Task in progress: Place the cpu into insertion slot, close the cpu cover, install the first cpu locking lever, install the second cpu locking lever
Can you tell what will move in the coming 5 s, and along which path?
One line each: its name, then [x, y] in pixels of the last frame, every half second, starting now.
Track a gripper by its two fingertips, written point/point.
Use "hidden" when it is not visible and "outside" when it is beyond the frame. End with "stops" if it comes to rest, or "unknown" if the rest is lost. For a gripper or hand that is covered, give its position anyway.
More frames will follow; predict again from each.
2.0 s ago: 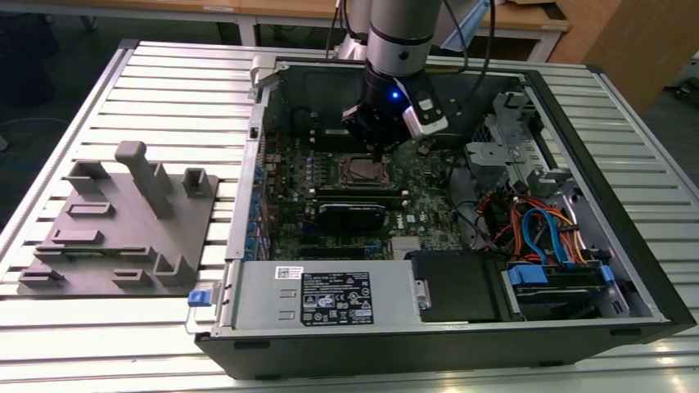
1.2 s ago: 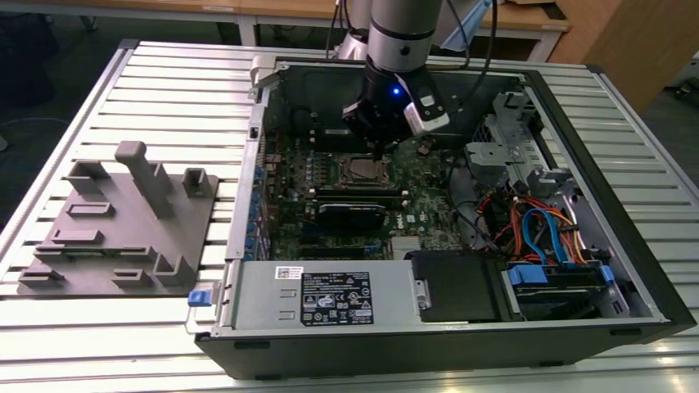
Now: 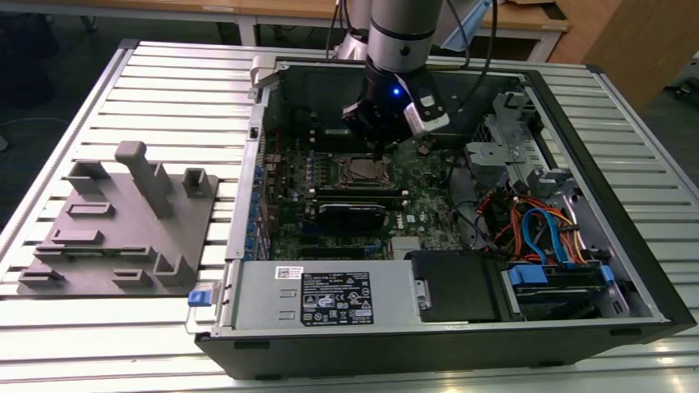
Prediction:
gripper: [376, 163]/[375, 163] [376, 166]/[376, 166] [377, 171]/[376, 171] [377, 173]/[377, 173] [377, 170]/[376, 170] [376, 170]/[376, 170] [376, 174]/[376, 174] [376, 176]/[376, 176] stops

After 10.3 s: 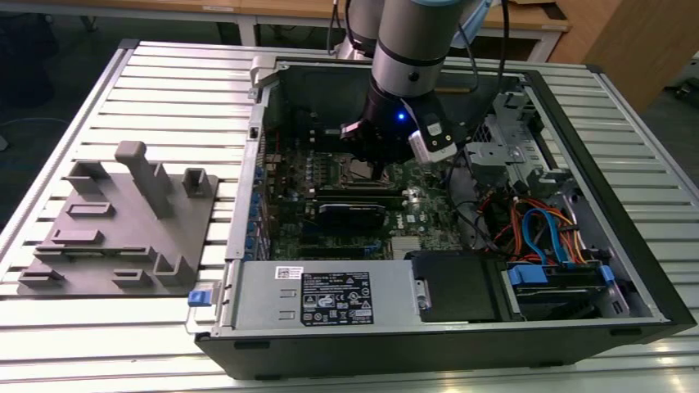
gripper: [374, 182]/[374, 182] [373, 182]/[373, 182] [369, 182]/[369, 182] [368, 182]/[368, 182] [367, 181]/[367, 181] [363, 183]/[363, 183] [363, 182]/[363, 182] [363, 183]/[363, 183] [363, 183]/[362, 183] [359, 184]/[358, 184] [355, 186]/[355, 186]

